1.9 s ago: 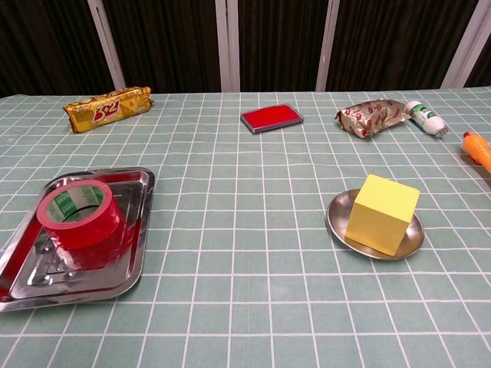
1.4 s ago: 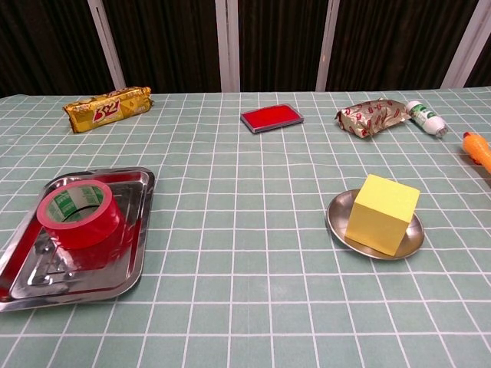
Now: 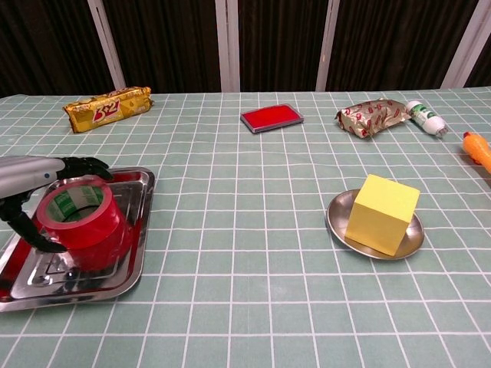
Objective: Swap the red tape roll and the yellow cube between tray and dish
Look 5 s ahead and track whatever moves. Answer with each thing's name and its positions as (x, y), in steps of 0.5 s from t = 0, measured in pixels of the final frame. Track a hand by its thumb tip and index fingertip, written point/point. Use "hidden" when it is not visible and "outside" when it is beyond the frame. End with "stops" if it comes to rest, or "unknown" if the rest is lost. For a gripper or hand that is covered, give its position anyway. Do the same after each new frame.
red tape roll: (79, 214) (80, 211) (100, 186) (182, 134) (223, 167) (232, 180) stops
yellow cube: (382, 214) (382, 214) (382, 214) (382, 214) (382, 214) (382, 214) (382, 214) (382, 214) (381, 214) (378, 210) (350, 198)
left robot hand: (64, 249)/(111, 178) (72, 247)/(118, 184) (97, 215)/(134, 157) (180, 163)/(210, 104) (218, 179)/(247, 125) outside outside outside outside outside outside
right robot hand: outside outside outside outside outside outside (464, 242)/(424, 135) (383, 244)/(334, 158) (373, 239)/(334, 177) (371, 230)/(340, 186) (343, 219)/(317, 179)

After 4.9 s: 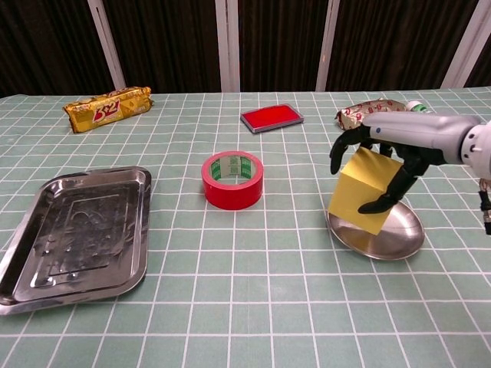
red tape roll: (232, 180) (232, 180) (232, 180) (232, 180) (232, 180) (232, 180) (234, 178) (257, 161) (312, 152) (372, 184) (387, 210)
yellow cube: (367, 190) (282, 229) (268, 251) (265, 255) stops
right robot hand: (360, 210)/(334, 172) (275, 254)/(250, 209) (260, 279)/(220, 191) (273, 215)/(235, 114) (271, 188)/(251, 112) (250, 205)/(235, 138) (242, 206)/(231, 146) (264, 182)/(256, 129) (322, 176)/(309, 118) (387, 211)/(363, 147) (406, 234)/(375, 169)

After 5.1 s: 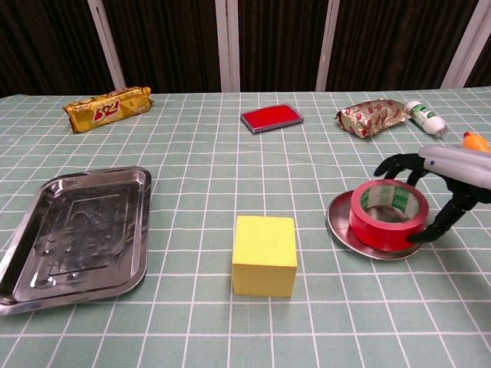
yellow cube: (265, 255) (265, 255) (265, 255) (265, 255) (265, 255) (265, 255) (259, 242) (213, 198) (89, 187) (68, 219) (71, 218)
left robot hand: outside outside (57, 186)/(121, 108) (147, 225)/(224, 158) (210, 269)/(285, 200) (238, 290)/(308, 226) (242, 278)/(301, 226) (208, 220)/(249, 182) (81, 208)/(122, 169) (39, 230)/(78, 179) (0, 176)/(3, 107)
right robot hand: (408, 238)/(376, 173) (443, 226)/(402, 142) outside outside outside outside outside outside outside outside outside

